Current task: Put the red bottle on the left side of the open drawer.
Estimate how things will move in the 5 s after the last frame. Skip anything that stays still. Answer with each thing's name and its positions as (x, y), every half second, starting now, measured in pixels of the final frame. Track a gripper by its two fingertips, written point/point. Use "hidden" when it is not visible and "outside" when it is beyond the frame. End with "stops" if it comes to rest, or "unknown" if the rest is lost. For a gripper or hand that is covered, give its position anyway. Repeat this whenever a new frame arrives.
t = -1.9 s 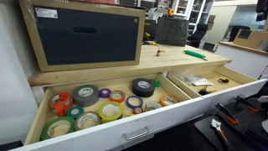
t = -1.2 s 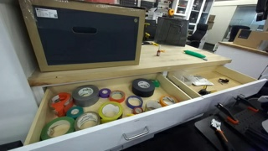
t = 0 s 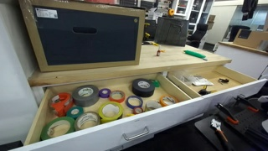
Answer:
gripper: (249, 19)/(245, 20) (231, 19)/(226, 20) (215, 21)/(211, 22) (204, 25)/(201, 26) (195, 30)/(193, 31) (195, 29)/(193, 30) (189, 35)/(187, 36) (174, 42)/(172, 43) (168, 45)/(166, 46) (163, 47)/(161, 49) (160, 48)/(158, 49)

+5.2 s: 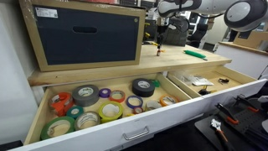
small red bottle with white cap: (159, 52) (160, 52) (159, 49) (158, 46) (154, 44) (159, 33) (174, 13) (190, 1) hidden (167, 19) (157, 34)
gripper: (160, 48)/(159, 49) (161, 48)/(161, 48) (161, 44)/(160, 44) (160, 42)/(159, 42) (155, 39)/(155, 39) (157, 29)/(158, 29) (174, 7)/(175, 6) outside outside (165, 8)/(167, 7) (159, 26)/(162, 25)

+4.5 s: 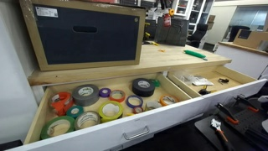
small red bottle with white cap: (167, 19) (157, 35) (150, 50) (150, 65) (154, 73) (155, 72) (155, 72) (150, 73) (144, 81) (141, 90) (135, 97)
gripper: (164, 10)/(167, 9) (158, 27)/(161, 26) (146, 38)/(148, 38) (149, 56)/(151, 57) (153, 66)/(155, 67) (155, 64)/(157, 66) (154, 64)/(156, 65) (151, 65)/(153, 66) (144, 72)/(145, 74) (141, 83)/(142, 85) (134, 95)/(135, 97)

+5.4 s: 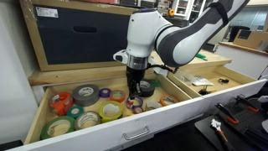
small red bottle with white cap: (130, 103) (132, 105) (127, 109) (127, 110) stops
gripper: (131, 96)/(132, 98) (133, 98)/(134, 100) (130, 95)/(133, 102) (127, 77)/(131, 90) (141, 59)/(143, 70) (156, 53)/(155, 61) (172, 51)/(167, 57) (184, 48)/(175, 52) (187, 44)/(176, 45) (190, 34)/(179, 32) (193, 26)/(182, 23)

